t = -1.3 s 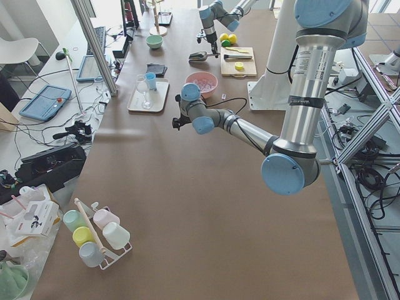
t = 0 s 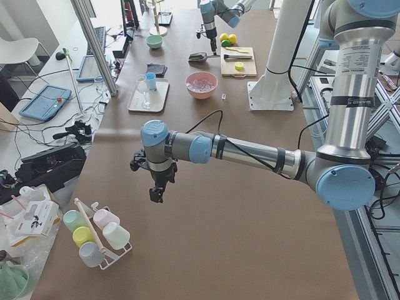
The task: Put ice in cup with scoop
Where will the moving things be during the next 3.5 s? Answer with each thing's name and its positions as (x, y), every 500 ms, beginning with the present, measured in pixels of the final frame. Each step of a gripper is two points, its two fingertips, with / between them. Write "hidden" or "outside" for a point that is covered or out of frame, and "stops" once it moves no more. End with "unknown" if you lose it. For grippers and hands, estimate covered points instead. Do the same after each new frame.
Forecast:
robot's left gripper: (161, 201)/(172, 183) (165, 236)/(171, 212) (170, 251)/(175, 226) (169, 247)/(173, 222) (173, 244)/(177, 218) (174, 237)/(178, 212) (179, 239)/(183, 213) (177, 242)/(181, 216)
robot's right gripper: (215, 57)/(215, 51) (209, 46)/(208, 40) (204, 31)/(202, 25) (204, 15)/(203, 9) (208, 9)/(208, 4) stops

